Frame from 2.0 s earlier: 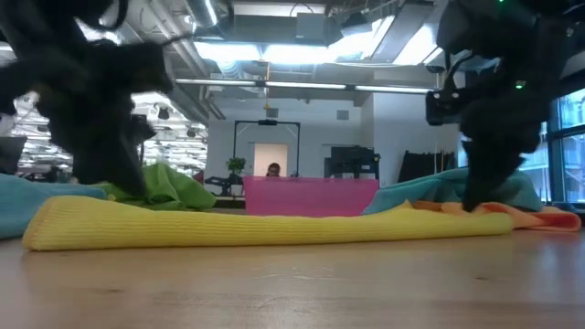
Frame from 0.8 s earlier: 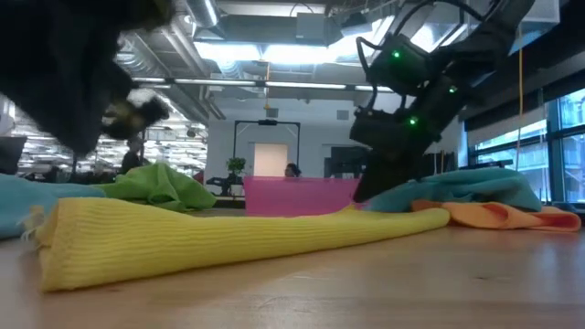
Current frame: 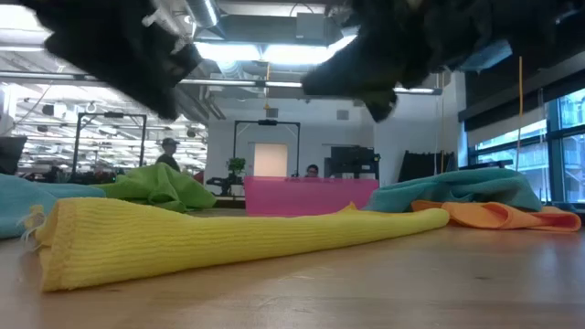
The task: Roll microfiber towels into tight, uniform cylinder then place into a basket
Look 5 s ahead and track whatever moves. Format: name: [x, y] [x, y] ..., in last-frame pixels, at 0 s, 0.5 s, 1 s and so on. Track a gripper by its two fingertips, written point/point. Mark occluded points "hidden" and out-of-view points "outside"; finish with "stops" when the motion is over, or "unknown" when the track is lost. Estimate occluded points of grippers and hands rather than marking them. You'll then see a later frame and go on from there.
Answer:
yellow microfiber towel: [224, 239] [224, 239] [224, 239] [224, 239] [224, 239] [224, 240] [221, 243] [223, 239] [202, 210] [244, 190] [272, 190]
robot's left gripper: [180, 114]/[180, 114] [228, 95]/[228, 95] [226, 9]/[226, 8] [220, 19]/[219, 19] [221, 26]/[221, 25] [220, 33]/[220, 32] [220, 32]/[220, 32] [218, 31]/[216, 28] [199, 20]/[180, 2] [192, 13]/outside [193, 14]/outside
robot's right gripper: [297, 84]/[297, 86] [230, 68]/[230, 70] outside [181, 25]/[192, 56] [126, 175]/[146, 169] [112, 287]/[138, 249] [140, 314]/[159, 272] [138, 274]/[139, 272] [142, 137]/[143, 137] [268, 114]/[268, 114] [351, 133]/[351, 133]

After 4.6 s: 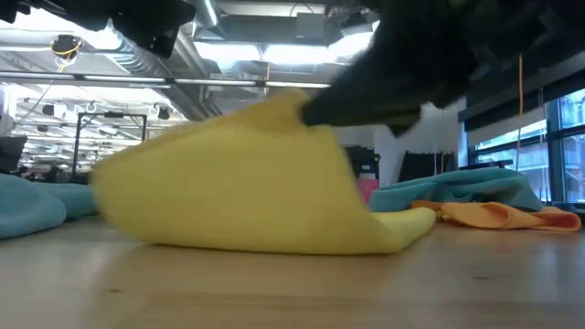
yellow microfiber towel: [256, 187] [276, 190] [296, 193] [313, 196] [313, 196] [311, 178] [309, 156] [297, 141] [262, 158] [309, 199] [320, 214]
robot's left gripper: [192, 12]/outside [193, 21]/[170, 4] [252, 95]/[237, 84] [290, 152]/[268, 139] [294, 172]/[268, 154] [289, 183]/[268, 171] [276, 167]/[275, 167] [195, 9]/[194, 9] [232, 70]/[232, 70] [300, 134]/[300, 134] [312, 184]/[312, 184]
robot's right gripper: [304, 119]/[304, 119] [354, 133]/[354, 133] [359, 134]/[359, 134] [361, 135]/[361, 135] [362, 136]/[362, 136] [365, 137]/[365, 137] [368, 140]/[368, 140] outside [412, 78]/[412, 78] [415, 163]/[415, 163] [422, 191]/[422, 191]

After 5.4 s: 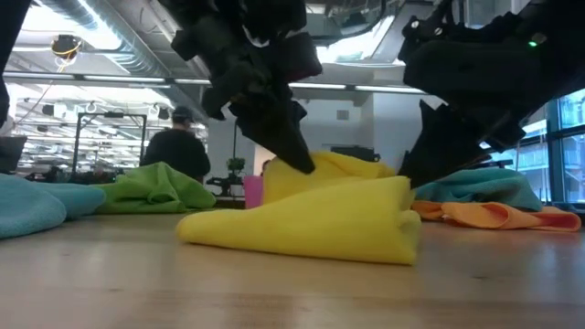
yellow microfiber towel: [315, 214] [313, 218] [315, 217] [313, 227] [313, 227] [313, 227] [313, 227] [313, 227] [325, 226] stops
robot's left gripper: [307, 172]/[307, 172] [311, 182]/[311, 182] [325, 173]/[322, 174] [343, 156]/[338, 159] [343, 69]/[332, 56] outside outside outside outside outside outside
robot's right gripper: [408, 197]/[408, 197] [414, 209]/[416, 208] [442, 218]/[448, 213] [472, 165]/[476, 160] [422, 125]/[429, 124] [391, 129]/[391, 129] [304, 146]/[304, 146] [373, 188]/[373, 188] [405, 227]/[405, 227] [384, 161]/[384, 161] [352, 124]/[352, 127]

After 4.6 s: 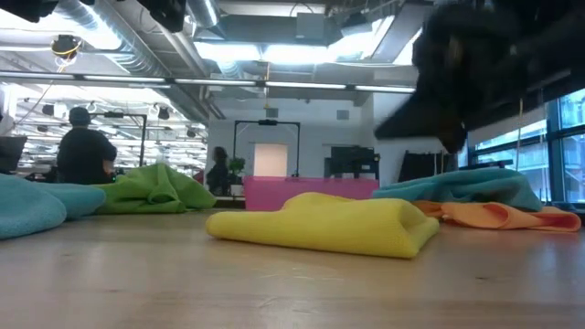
robot's left gripper: outside outside outside outside outside outside [237, 4]/outside [276, 67]/[258, 51] [250, 176]/[219, 187] [243, 172]/[197, 191] [250, 212]/[215, 246]
robot's right gripper: [375, 131]/[375, 131] [362, 148]/[362, 151] [442, 206]/[443, 206] [415, 225]/[415, 225] [363, 208]/[363, 208] [372, 121]/[372, 122] [398, 143]/[388, 157] [411, 140]/[394, 152] [411, 135]/[393, 147] [416, 132]/[392, 141] [410, 131]/[388, 139]

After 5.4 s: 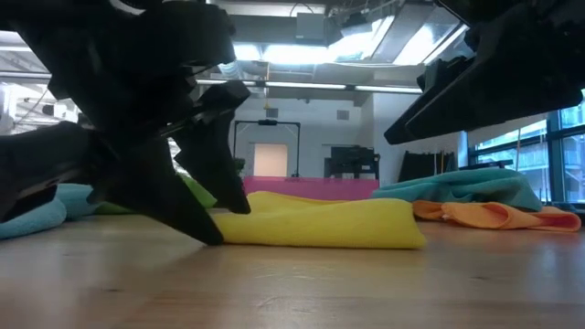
yellow microfiber towel: [316, 222] [319, 221] [323, 215] [330, 201] [334, 195] [327, 193] [325, 196] [327, 203] [340, 204] [335, 211] [338, 212]
robot's left gripper: [242, 219]/[220, 242] [234, 232]/[232, 234] [238, 219]/[238, 219] [254, 179]/[254, 179] [260, 155]/[260, 155] [251, 159]/[251, 159] [229, 174]/[229, 174] [218, 173]/[218, 173] [239, 177]/[239, 177] [244, 188]/[244, 188] [181, 161]/[181, 161]
robot's right gripper: [411, 132]/[388, 139] outside/[361, 32] [414, 122]/[365, 125] [390, 215]/[358, 169] [402, 238]/[371, 186] [404, 221]/[390, 196] [403, 208]/[402, 206] [411, 212]/[410, 211] [424, 226]/[423, 226] [403, 232]/[402, 233] [419, 164]/[418, 166]

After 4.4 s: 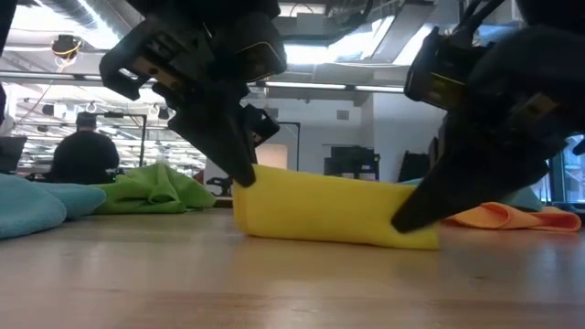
yellow microfiber towel: [335, 210] [338, 212] [341, 214] [344, 216] [343, 210] [338, 190] [338, 192] [340, 202] [348, 215] [353, 219] [352, 217]
robot's left gripper: [248, 183]/[248, 183] [186, 166]/[186, 166] [224, 188]/[224, 188] [228, 201]/[221, 199] [243, 177]/[230, 172] [260, 153]/[247, 149] [263, 97]/[253, 93] [315, 155]/[308, 158] [308, 226]/[303, 230] [305, 228]/[299, 233] [304, 229]/[298, 234]
robot's right gripper: [404, 234]/[404, 234] [421, 174]/[419, 175] [412, 218]/[411, 218] [407, 237]/[408, 238] [407, 220]/[407, 221] [414, 210]/[414, 212] [417, 216]/[418, 218] [414, 224]/[415, 226] [411, 223]/[411, 237] [438, 180]/[434, 198] [390, 141]/[385, 156]

